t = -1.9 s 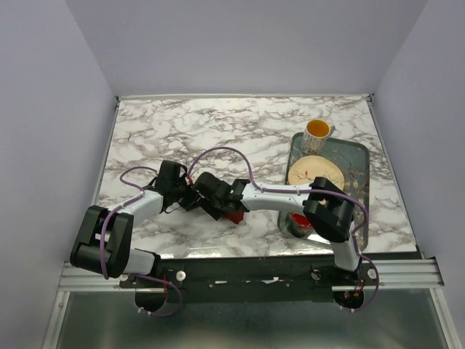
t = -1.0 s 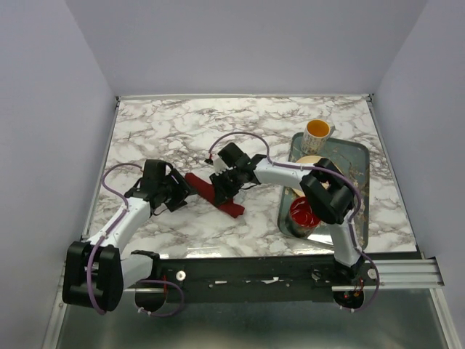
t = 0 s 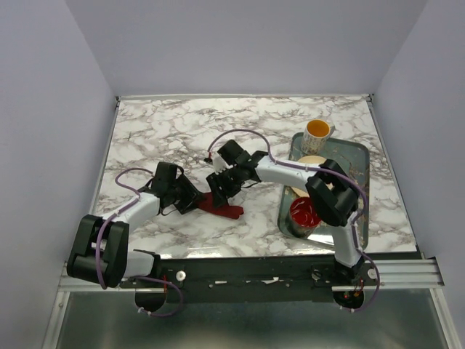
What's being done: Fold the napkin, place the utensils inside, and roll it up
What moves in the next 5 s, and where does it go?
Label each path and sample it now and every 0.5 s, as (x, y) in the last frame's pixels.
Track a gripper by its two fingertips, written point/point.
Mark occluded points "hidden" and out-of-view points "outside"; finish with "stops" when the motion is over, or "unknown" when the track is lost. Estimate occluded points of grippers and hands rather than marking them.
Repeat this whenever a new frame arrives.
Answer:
rolled dark red napkin: (215, 204) (214, 202) hidden hidden (213, 197) (215, 197) (217, 196) (220, 196) stops
robot's left gripper: (197, 206)/(205, 197) (198, 205)/(206, 196) (199, 205)/(207, 196) (199, 205)/(207, 196) (199, 205)/(207, 195) (189, 201)/(198, 191) (182, 196)/(193, 187) (195, 200)/(204, 191) (198, 200)/(207, 191) (200, 198)/(208, 190) (201, 196)/(210, 189)
robot's right gripper: (214, 206)/(222, 200) (209, 212)/(218, 200) (211, 208)/(217, 198) (209, 210)/(216, 199) (211, 209)/(217, 200) (213, 202)/(217, 197) (214, 197)/(218, 194) (213, 199)/(216, 198) (213, 198)/(218, 197) (213, 198)/(219, 197) (219, 195)/(229, 186)

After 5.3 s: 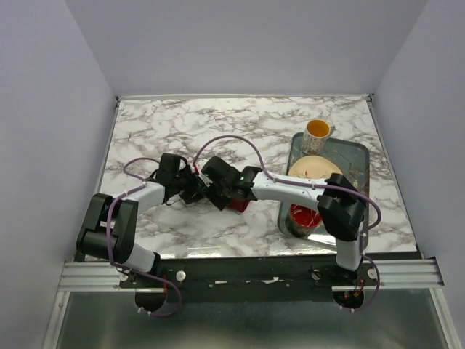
robot's left gripper: (202, 196)/(210, 188) (203, 196)/(211, 188) (203, 196)/(211, 188) (198, 196)/(207, 187) (191, 193)/(201, 184) (195, 191)/(204, 184) (201, 191)/(210, 183) (203, 192)/(212, 184) stops
robot's right gripper: (216, 202)/(223, 193) (217, 199)/(224, 189) (216, 201)/(224, 190) (217, 199)/(222, 193) (217, 195)/(222, 192) (217, 197)/(221, 196) (217, 196)/(221, 197) (215, 196)/(220, 198) (223, 189)/(233, 188) (215, 198)/(226, 187) (218, 195)/(226, 187)

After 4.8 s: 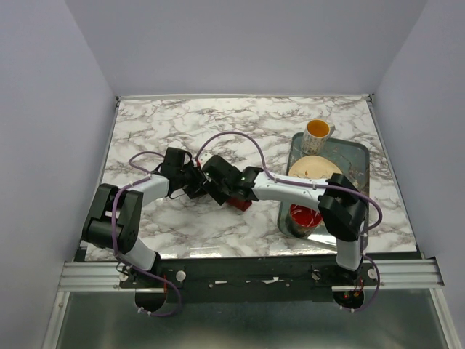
rolled dark red napkin: (226, 194) (226, 194) (225, 193) hidden (223, 181) (225, 181) (224, 185) (223, 188) stops
robot's left gripper: (206, 191)/(214, 184) (207, 191)/(214, 184) (207, 191)/(214, 184) (200, 189)/(210, 181) (186, 185)/(195, 177) (189, 186)/(198, 178) (194, 186)/(203, 178) (205, 189)/(213, 183) (215, 185)/(222, 181) (214, 189)/(220, 185) (211, 193)/(218, 189)
robot's right gripper: (217, 195)/(226, 185) (217, 198)/(225, 188) (219, 197)/(227, 186) (221, 193)/(226, 187) (225, 184)/(230, 182) (225, 184)/(230, 184) (223, 187)/(228, 190) (222, 188)/(227, 194) (221, 187)/(227, 193) (219, 188)/(228, 195) (223, 190)/(234, 194)

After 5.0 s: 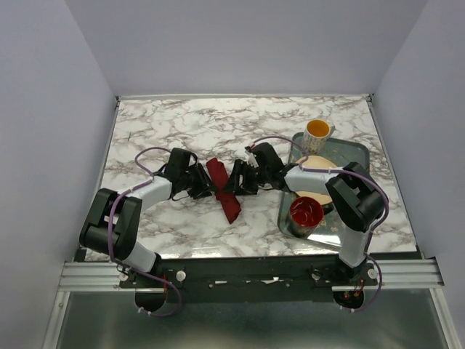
robot's left gripper: (211, 193)/(218, 189) (206, 192)/(216, 187) (210, 191)/(219, 186) (213, 195)/(219, 192) (215, 194)/(217, 193) (214, 198)/(214, 198) (214, 199)/(214, 199) (214, 196)/(215, 196) (215, 197)/(215, 197) (214, 200)/(215, 199) (205, 191)/(216, 185)
robot's right gripper: (223, 190)/(234, 194) (226, 191)/(238, 190) (230, 184)/(242, 183) (230, 185)/(242, 184) (229, 192)/(239, 191) (227, 195)/(235, 195) (222, 197)/(234, 196) (221, 205)/(231, 204) (228, 210)/(233, 209) (227, 211)/(233, 210) (228, 210)/(240, 208)

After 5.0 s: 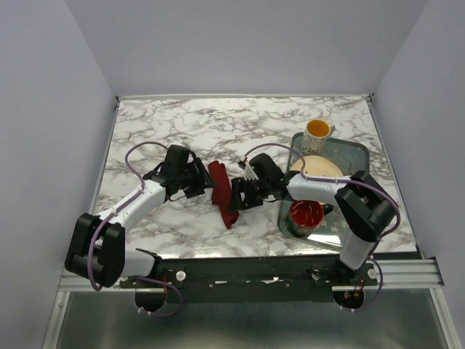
rolled dark red napkin: (223, 195) (223, 195) (223, 195) (223, 194) (223, 194) (220, 191) (195, 174) hidden hidden (187, 156) (187, 155)
robot's left gripper: (205, 191)/(216, 185) (212, 185)/(232, 177) (214, 192)/(233, 187) (212, 194)/(229, 190) (212, 199)/(229, 196) (215, 195)/(225, 193) (194, 180)/(203, 183) (180, 158)/(185, 163) (165, 146)/(180, 156) (167, 150)/(186, 158) (172, 153)/(193, 157)
robot's right gripper: (228, 210)/(240, 208) (255, 191)/(273, 190) (260, 189)/(278, 188) (259, 192)/(277, 191) (258, 193)/(275, 191) (257, 193)/(274, 192) stops

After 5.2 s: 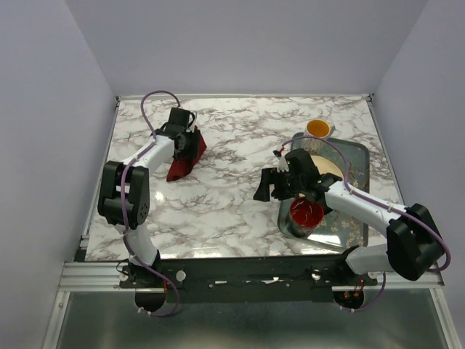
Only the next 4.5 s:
robot's left gripper: (179, 153)/(193, 155) (196, 152)/(213, 155) (211, 162)/(220, 164) (210, 161)/(218, 164) (213, 162)/(213, 162) (203, 152)/(203, 152) (195, 151)/(195, 151) (189, 147)/(189, 147) (182, 145)/(182, 145) (178, 151)/(178, 151)
robot's right gripper: (255, 197)/(271, 194) (254, 197)/(270, 195) (254, 197)/(270, 195) (254, 197)/(270, 195) (254, 197)/(270, 195) (249, 196)/(264, 194) (244, 192)/(259, 189) (240, 190)/(255, 187) (236, 192)/(251, 189) (234, 193)/(249, 189)

